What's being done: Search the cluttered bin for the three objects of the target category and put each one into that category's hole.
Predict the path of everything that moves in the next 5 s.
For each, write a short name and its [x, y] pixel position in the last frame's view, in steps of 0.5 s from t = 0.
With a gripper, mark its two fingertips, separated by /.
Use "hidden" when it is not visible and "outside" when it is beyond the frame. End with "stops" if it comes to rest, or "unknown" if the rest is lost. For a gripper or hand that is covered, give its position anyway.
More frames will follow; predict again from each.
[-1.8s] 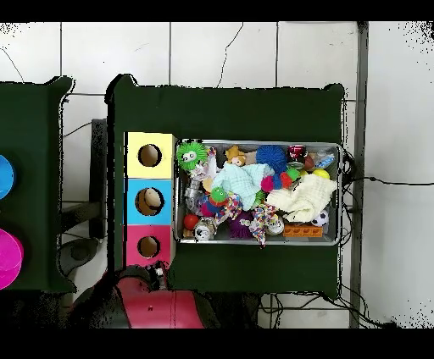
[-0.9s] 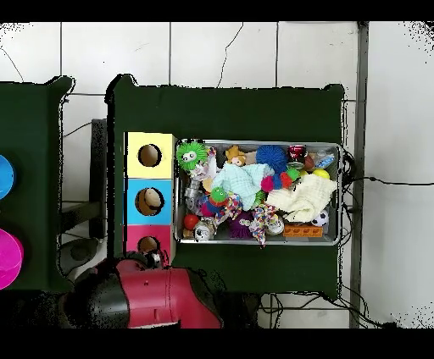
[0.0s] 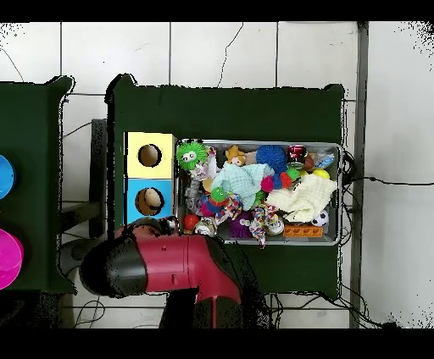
gripper: [159, 218]/[174, 214] [183, 195]/[198, 191] [196, 175]/[210, 171] [198, 170]/[212, 167] [198, 177]/[211, 174] [200, 182]/[213, 179] [201, 189]/[214, 186] [195, 199]/[207, 196] [186, 212]/[198, 209] [188, 211]/[200, 208] [190, 209]/[202, 206]

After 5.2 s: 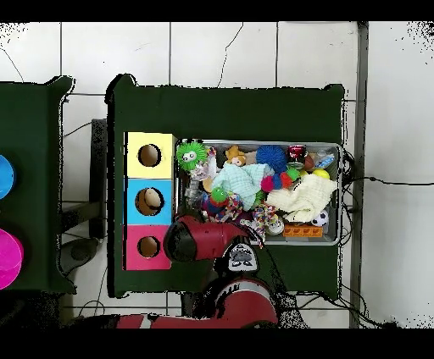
crumpled clear and blue plastic wrapper: [195, 202] [195, 202] [195, 200] [195, 196] [197, 193] [197, 192] [196, 191] [195, 188] [193, 183] [189, 181] [179, 184]
gripper: [191, 209]/[202, 206] [197, 207]/[200, 206] [196, 207]/[199, 206] [194, 205]/[195, 205] [194, 201]/[195, 201] [194, 200]/[194, 200] [192, 198]/[193, 198] [192, 197]/[192, 197] [190, 189]/[190, 189] [186, 187]/[187, 186] [177, 189]/[177, 188]

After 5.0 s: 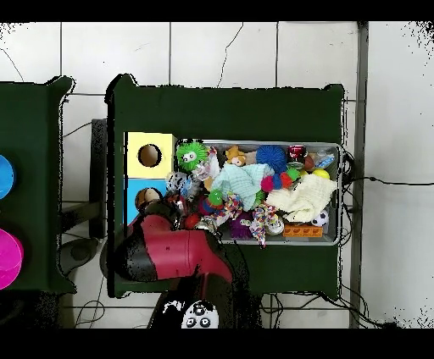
crumpled clear and blue plastic wrapper: [179, 184] [168, 189] [162, 191] [156, 193] [154, 196] [153, 204] [148, 213] [144, 213] stops
gripper: [174, 189]/[175, 189] [163, 196]/[163, 195] [159, 196]/[160, 195] [150, 198]/[150, 198] [151, 202]/[151, 202] [151, 211]/[151, 211] [142, 219]/[142, 219] [138, 220]/[138, 220] [139, 220]/[139, 220] [141, 221]/[141, 221] [136, 222]/[137, 222]

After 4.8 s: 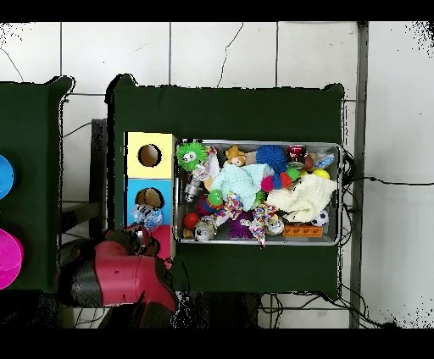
crumpled clear and blue plastic wrapper: [147, 215] [142, 215] [140, 208] [139, 203] [140, 201] [140, 201] [141, 201] [145, 199] stops
gripper: [140, 221]/[140, 221] [134, 221]/[134, 221] [132, 215]/[132, 215] [128, 206]/[131, 205] [121, 205]/[134, 202] [122, 205]/[135, 202] [125, 205]/[138, 202] [135, 206]/[148, 204] [135, 206]/[148, 204] [133, 206]/[145, 204] [128, 209]/[141, 206]

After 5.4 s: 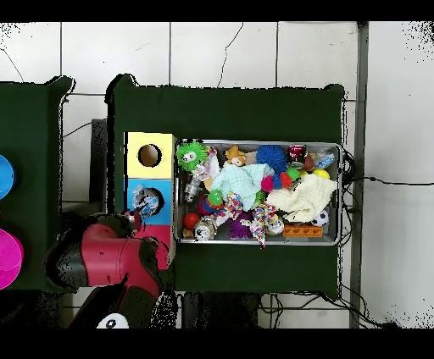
gripper: [131, 208]/[137, 207] [135, 207]/[135, 207] [138, 208]/[138, 208] [152, 208]/[152, 208] [155, 206]/[155, 206] [143, 208]/[143, 208] [149, 204]/[149, 204] [188, 192]/[188, 192] [222, 185]/[222, 185] [246, 169]/[246, 169] [273, 158]/[273, 158]

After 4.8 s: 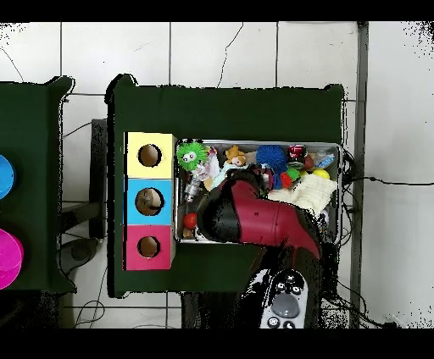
gripper: [265, 160]/[265, 160] [284, 161]/[284, 161] [296, 167]/[301, 166] [296, 169]/[309, 168] [301, 161]/[315, 160] [321, 157]/[335, 157] [332, 155]/[346, 155] [321, 152]/[334, 152] [312, 149]/[325, 149] stops

